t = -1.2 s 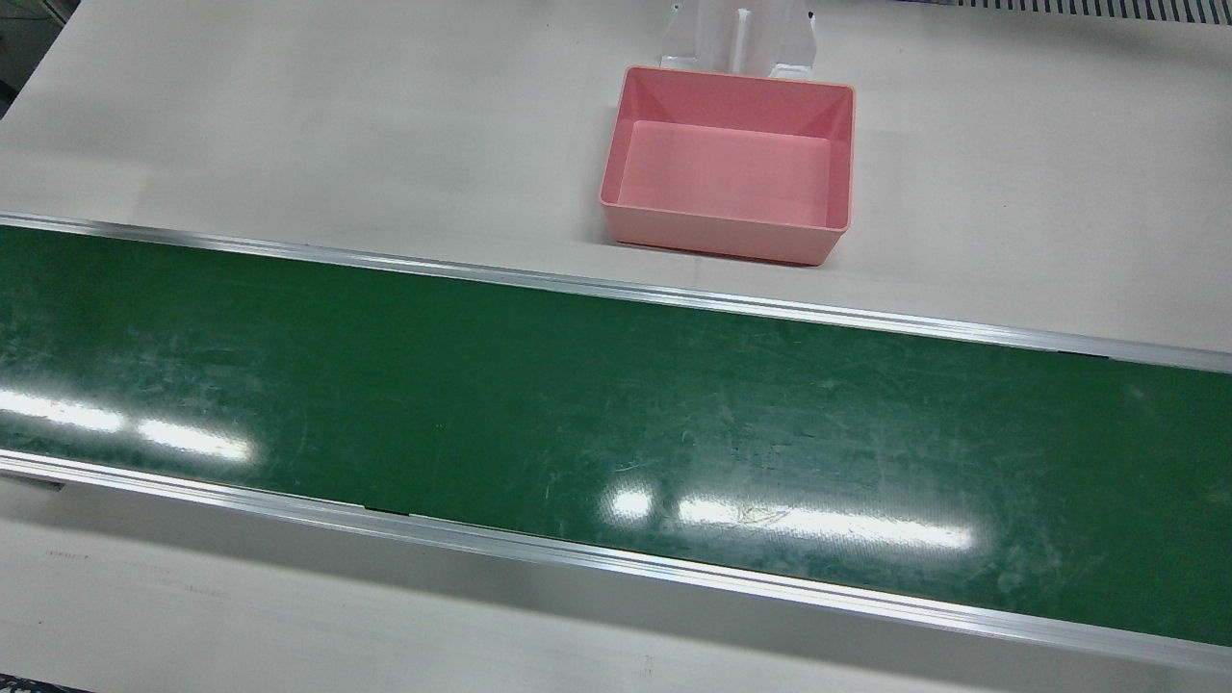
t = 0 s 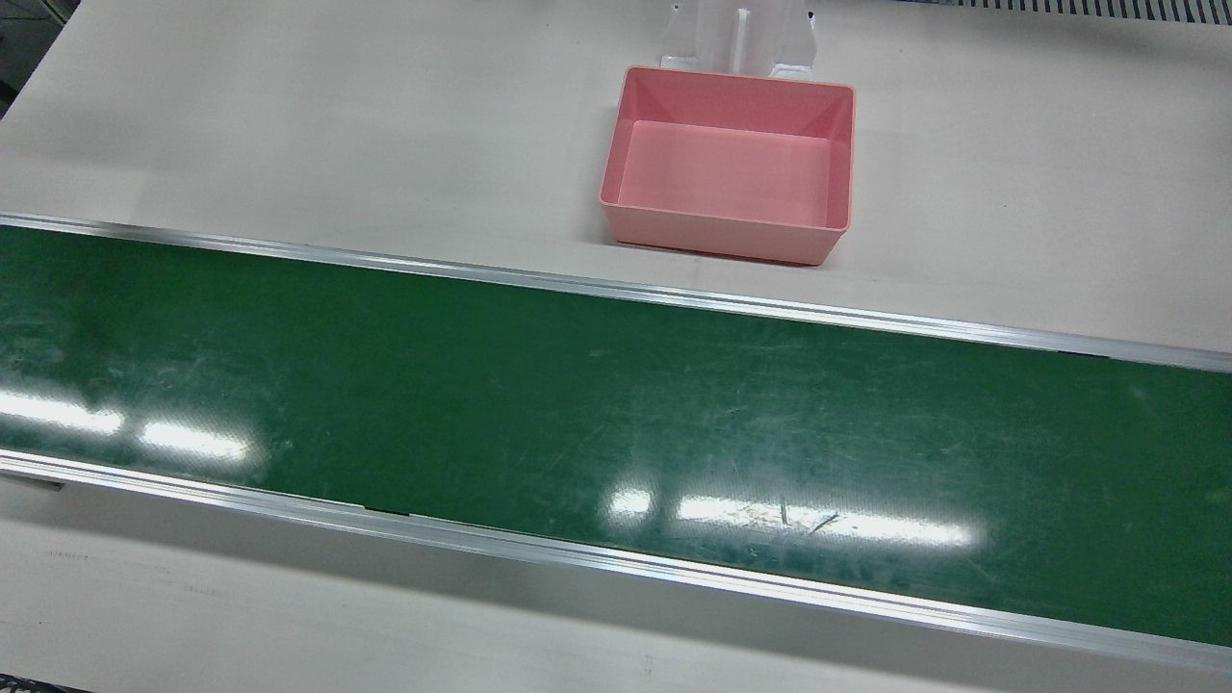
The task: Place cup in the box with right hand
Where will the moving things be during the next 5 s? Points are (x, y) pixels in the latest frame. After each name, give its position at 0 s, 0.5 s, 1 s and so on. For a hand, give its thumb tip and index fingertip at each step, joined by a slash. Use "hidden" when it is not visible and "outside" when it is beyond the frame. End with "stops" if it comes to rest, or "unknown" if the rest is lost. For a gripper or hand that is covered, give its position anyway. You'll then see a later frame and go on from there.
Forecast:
blue plastic cup: hidden hidden hidden (1017, 454) (892, 435) (767, 418) (644, 401) (524, 385) (412, 370) (319, 356) (229, 342)
five-fingered robot hand: outside outside outside (149, 249)/(49, 395) (199, 265)/(109, 410) (241, 276)/(159, 420) (271, 279)/(192, 422) (294, 281)/(218, 423) (301, 279)/(226, 420) (297, 289)/(223, 418) (292, 300)/(219, 416)

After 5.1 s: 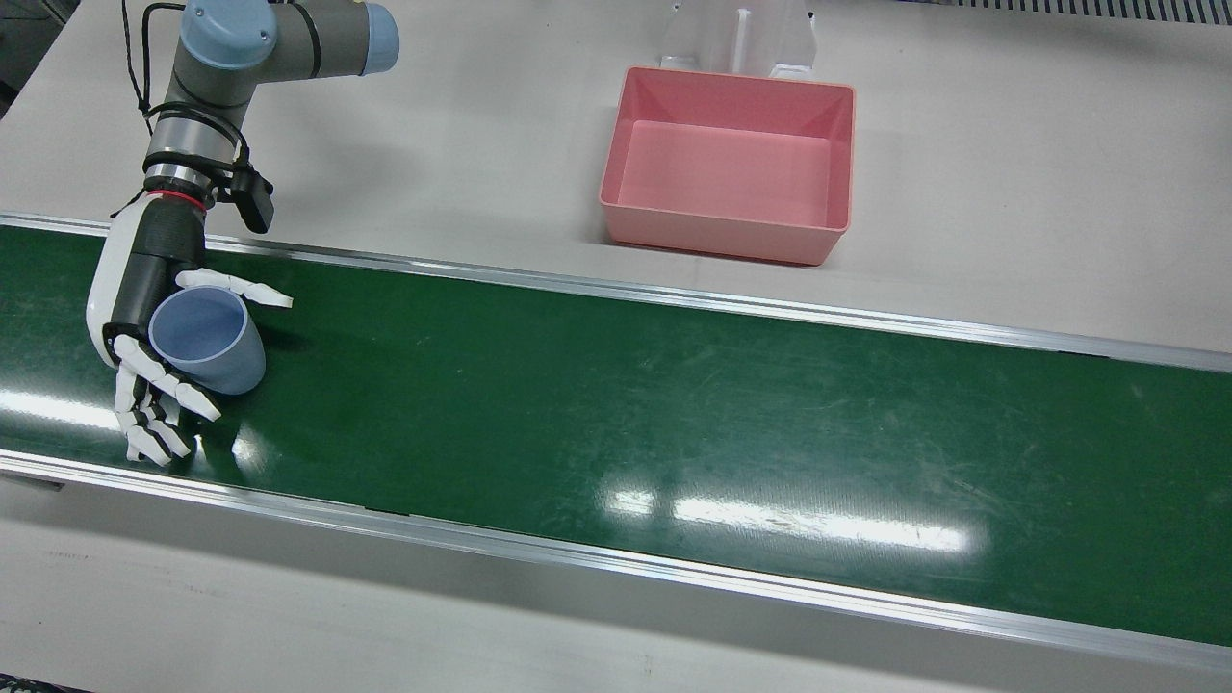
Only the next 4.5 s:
blue plastic cup: (208, 339) (200, 273) (191, 206) (375, 144) (578, 81) (640, 74) (713, 121) (792, 172) (808, 183) (808, 183)
five-fingered robot hand: (291, 302)/(218, 416) (281, 245)/(223, 349) (271, 188)/(229, 282) (437, 123)/(416, 207) (622, 57)/(622, 131) (682, 43)/(684, 129) (612, 65)/(595, 149) (529, 91)/(490, 169) outside outside

